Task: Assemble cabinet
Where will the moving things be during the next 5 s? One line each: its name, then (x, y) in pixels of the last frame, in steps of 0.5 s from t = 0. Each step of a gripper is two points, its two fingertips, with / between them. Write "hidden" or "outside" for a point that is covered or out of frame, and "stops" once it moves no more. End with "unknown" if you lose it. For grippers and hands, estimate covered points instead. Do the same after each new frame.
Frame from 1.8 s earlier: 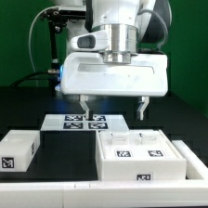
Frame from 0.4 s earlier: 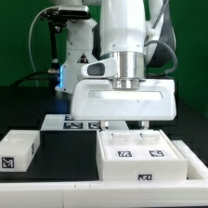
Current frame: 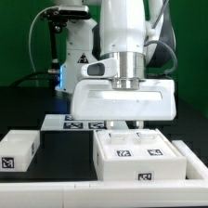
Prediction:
white cabinet body with two doors: (138, 155) (147, 150) (142, 142) (143, 138) (146, 134) (153, 134) (159, 134) (150, 130) (150, 132) (155, 134) (158, 136)
gripper: (118, 145)/(129, 145) (127, 127)/(138, 127) (132, 113)/(144, 112) (139, 99)/(152, 99) (137, 91)/(150, 90) (140, 93)/(153, 92) (146, 90)/(159, 89) (142, 86)/(155, 85) (144, 90)/(157, 90) (149, 93)/(164, 92) (151, 92)/(165, 92)

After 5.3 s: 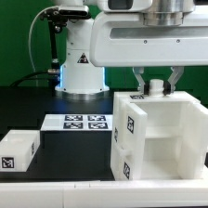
white cabinet body with two doors: (158, 136) (157, 137) (159, 134) (157, 134) (155, 135) (157, 136) (157, 136) (153, 131) (159, 142) (163, 142) (160, 140)
gripper: (148, 94)/(162, 94) (147, 93)/(161, 93) (150, 87)/(165, 87) (145, 81)/(159, 81) (151, 87)/(165, 87) (155, 94)/(171, 94) (155, 92)/(170, 92) (149, 86)/(164, 86) (152, 100)/(168, 99) (158, 101)/(175, 101) (142, 96)/(181, 95)

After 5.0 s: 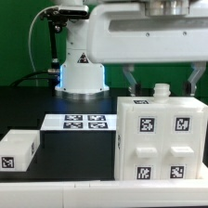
white rectangular cabinet top: (17, 150) (17, 150) (17, 150) (17, 150) (17, 150) (17, 150) (17, 150) (17, 150) (17, 150) (18, 151) (19, 146)
gripper: (142, 96)/(181, 95) (88, 68)/(147, 67) (70, 73)/(129, 72) (30, 89)/(85, 89) outside/(51, 101) outside/(42, 109) outside/(40, 123) outside/(38, 141) outside/(38, 144) outside/(41, 153) (5, 148)/(35, 152)

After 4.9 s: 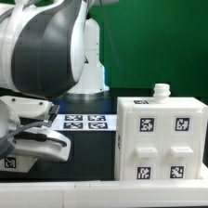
white rectangular cabinet top: (19, 151) (22, 127) (25, 103) (30, 105) (33, 116) (46, 112) (40, 107) (48, 119) (64, 126) (61, 127) (63, 126)
gripper: (5, 148)/(35, 152) (7, 129)/(39, 131) (7, 103)/(42, 102) (9, 100)/(44, 101) (17, 110)/(50, 112) (37, 110)/(70, 111) (26, 94)/(59, 96) (29, 107)/(61, 111) (48, 118)/(80, 121) (43, 118)/(86, 122) (40, 114)/(84, 117)

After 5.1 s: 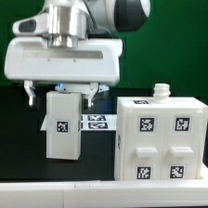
white rectangular cabinet top: (63, 125) (63, 126) (64, 126) (64, 126) (64, 126) (64, 126) (64, 126) (64, 126) (64, 127) (65, 106) (69, 52)
gripper: (38, 108)/(82, 110) (44, 98)/(89, 96) (37, 106)/(85, 101) (34, 111)/(82, 105) (36, 109)/(85, 109) (42, 105)/(87, 105) (43, 110)/(87, 111) (44, 125)/(86, 127) (47, 127)/(82, 129) (46, 117)/(75, 116) (55, 59)/(88, 54)

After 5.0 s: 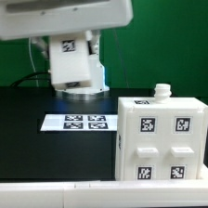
white rectangular cabinet top: (69, 52) (91, 49) (86, 59) (114, 49) (130, 55) (179, 72) (175, 73) (172, 74) (169, 74) (167, 74) (164, 75)
gripper: (55, 59)/(88, 54) (65, 62)/(101, 58) (69, 65)/(105, 60) (96, 57)/(134, 56) (121, 64)/(158, 62) (157, 77)/(193, 75) (132, 80)/(169, 80) (144, 80)/(182, 79) (149, 80)/(187, 79) (143, 79)/(181, 79) (136, 81)/(175, 80)

